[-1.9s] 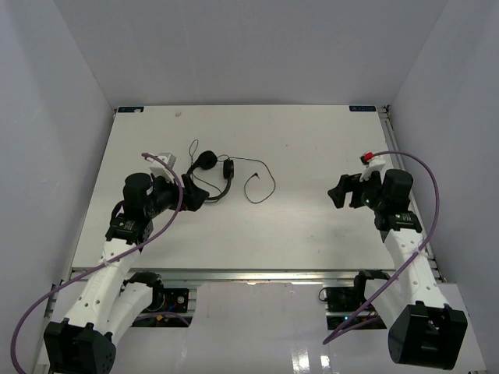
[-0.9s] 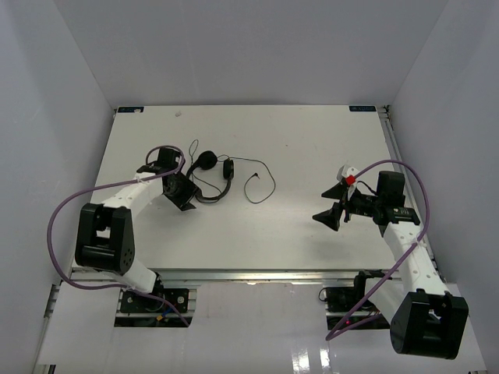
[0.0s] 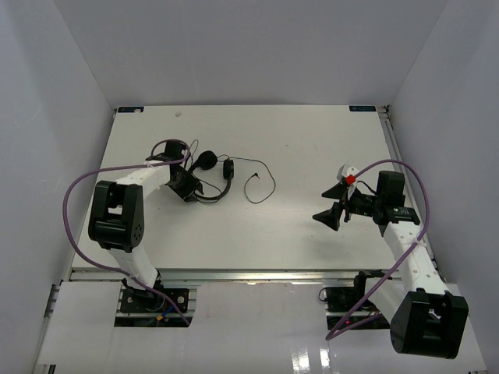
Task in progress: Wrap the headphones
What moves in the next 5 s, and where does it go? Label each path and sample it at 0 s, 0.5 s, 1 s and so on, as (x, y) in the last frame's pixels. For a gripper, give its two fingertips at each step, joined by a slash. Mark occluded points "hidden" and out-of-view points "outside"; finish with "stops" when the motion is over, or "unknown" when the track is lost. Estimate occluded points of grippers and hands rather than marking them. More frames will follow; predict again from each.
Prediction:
black wired headphones: (215, 175) (218, 176) (216, 165) (222, 178) (222, 179) (227, 180) (227, 183) (227, 190) (227, 192) stops
robot's left gripper: (196, 200)/(201, 194) (197, 196)/(197, 195) (190, 179)/(190, 179) (191, 172)/(191, 172) (186, 173)/(187, 173) (195, 176)/(195, 176) (195, 180)/(195, 180) (192, 189)/(193, 189) stops
robot's right gripper: (312, 215)/(321, 195) (312, 215)/(321, 195) (312, 218)/(320, 196) (297, 220)/(300, 194) (274, 196)/(278, 178) (256, 209)/(257, 184) (259, 200)/(259, 199) (281, 182)/(281, 179) (284, 180)/(290, 161) (265, 219)/(266, 195) (266, 205)/(266, 205)

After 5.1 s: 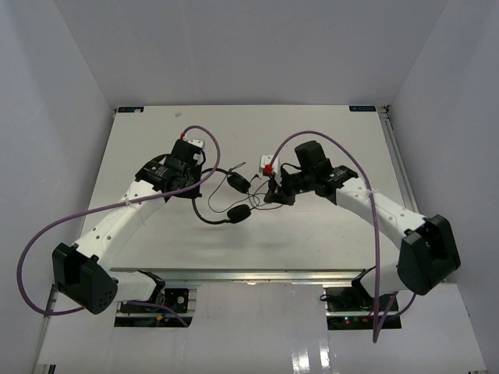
black wired headphones: (228, 195) (228, 199) (227, 185) (233, 162) (245, 167) (251, 153) (255, 130) (242, 126) (239, 169) (238, 191) (254, 198)
robot's left gripper: (194, 193)/(194, 193) (189, 199)/(190, 199) (188, 180)/(189, 180) (198, 159)/(198, 159) (212, 165)/(212, 165) (224, 155)/(225, 155) (224, 131)/(225, 131) (205, 130)/(206, 129) (201, 167)/(201, 167) (202, 187)/(202, 187) (223, 193)/(224, 193)
robot's right gripper: (264, 199)/(264, 199) (306, 133)/(306, 133) (331, 161)/(334, 160) (299, 209)/(302, 181) (282, 192)/(283, 167) (273, 195)/(270, 168) (270, 205)/(265, 179) (278, 189)/(278, 189) (319, 193)/(319, 193) (329, 186)/(329, 185) (314, 167)/(314, 166)

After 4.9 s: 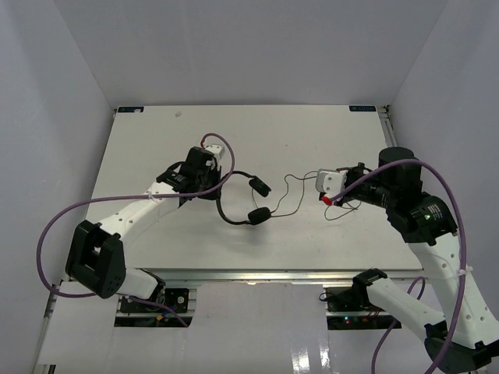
black wired headphones: (249, 199) (268, 196) (285, 209) (293, 215) (299, 211) (307, 204) (315, 199) (318, 198) (320, 192) (318, 202) (313, 214)
robot's left gripper: (219, 193)/(219, 193) (240, 190)/(240, 190) (259, 200)/(259, 200) (267, 204)/(267, 205) (273, 204)/(273, 204) (277, 203)/(277, 204) (290, 195)/(290, 195) (294, 194)/(294, 194) (294, 189)/(295, 189) (295, 192)/(295, 192) (291, 204)/(292, 204)
robot's right gripper: (321, 172)/(322, 172) (296, 160)/(296, 159) (285, 151)/(285, 151) (283, 154)/(283, 153) (283, 150)/(283, 149) (282, 143)/(282, 142) (283, 142)/(283, 142) (282, 142)/(282, 142) (281, 143)/(281, 143) (283, 139)/(283, 139) (288, 143)/(288, 143)

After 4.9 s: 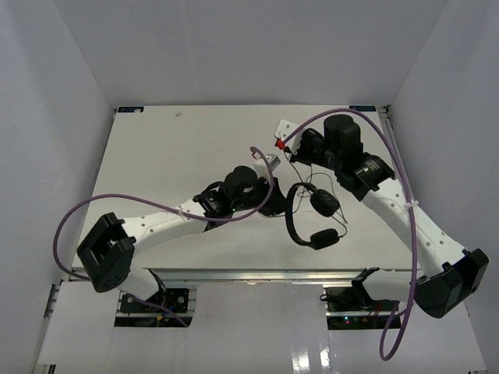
black wired headphones: (314, 214) (308, 214) (301, 207) (292, 192) (286, 180) (281, 171) (275, 153) (269, 138) (258, 130) (251, 143) (252, 169)
robot's left gripper: (291, 206)/(291, 206) (288, 204)/(288, 204) (277, 199)/(277, 199) (261, 185)/(262, 185) (252, 175)/(252, 175) (250, 165)/(250, 165) (244, 152)/(245, 152) (236, 141)/(237, 141) (229, 130)/(229, 130) (214, 139)/(215, 139) (218, 168)/(219, 168)
robot's right gripper: (285, 143)/(286, 142) (294, 147)/(294, 147) (289, 158)/(290, 157) (281, 179)/(281, 179) (277, 190)/(277, 189) (277, 198)/(277, 196) (278, 207)/(277, 204) (276, 220)/(275, 216) (274, 227)/(274, 226) (274, 214)/(274, 214) (280, 199)/(280, 198)

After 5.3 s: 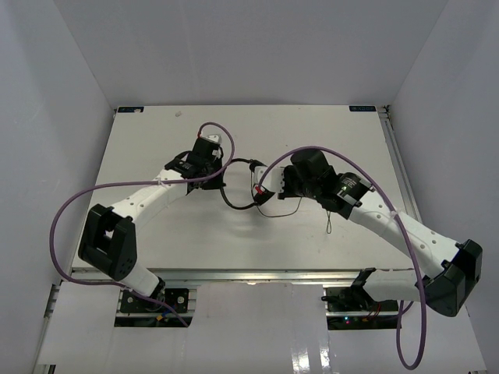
black wired headphones: (251, 185) (266, 201) (272, 205) (275, 203) (278, 195) (278, 181) (278, 156) (278, 129) (260, 101) (250, 85) (244, 98)
robot's left gripper: (222, 185)/(222, 185) (240, 199)/(240, 199) (244, 203)/(244, 203) (247, 200)/(247, 200) (251, 185)/(251, 185) (250, 171)/(250, 171) (252, 155)/(252, 155) (244, 123)/(245, 123) (222, 101)/(222, 101) (219, 93)/(219, 93) (215, 94)/(215, 94)
robot's right gripper: (287, 178)/(287, 178) (279, 176)/(279, 175) (283, 175)/(283, 174) (280, 180)/(281, 178) (272, 191)/(272, 188) (268, 199)/(267, 195) (268, 207)/(266, 201) (271, 220)/(269, 211) (274, 223)/(273, 217) (276, 211)/(276, 210) (277, 199)/(277, 199)

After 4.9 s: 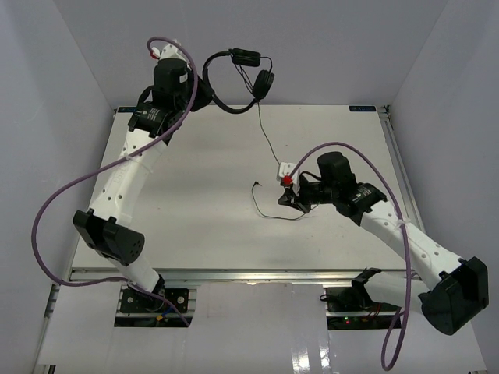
black wired headphones: (242, 83) (251, 159) (273, 201) (280, 201) (284, 208) (285, 209) (291, 181) (292, 146) (293, 139) (290, 136) (286, 136)
robot's left gripper: (212, 91)/(213, 91) (222, 158)/(223, 158) (242, 197)/(242, 197) (255, 193)/(255, 193) (261, 202)/(262, 202) (262, 203)/(263, 204) (266, 172)/(266, 172) (262, 131)/(263, 132) (261, 125)/(262, 126) (256, 127)/(256, 127) (252, 128)/(253, 128)
robot's right gripper: (278, 202)/(278, 202) (293, 166)/(293, 166) (299, 162)/(299, 161) (299, 164)/(299, 164) (292, 166)/(292, 166) (293, 164)/(293, 164) (285, 178)/(285, 177) (272, 175)/(272, 170) (273, 193)/(273, 183) (287, 217)/(283, 197) (291, 211)/(295, 192)

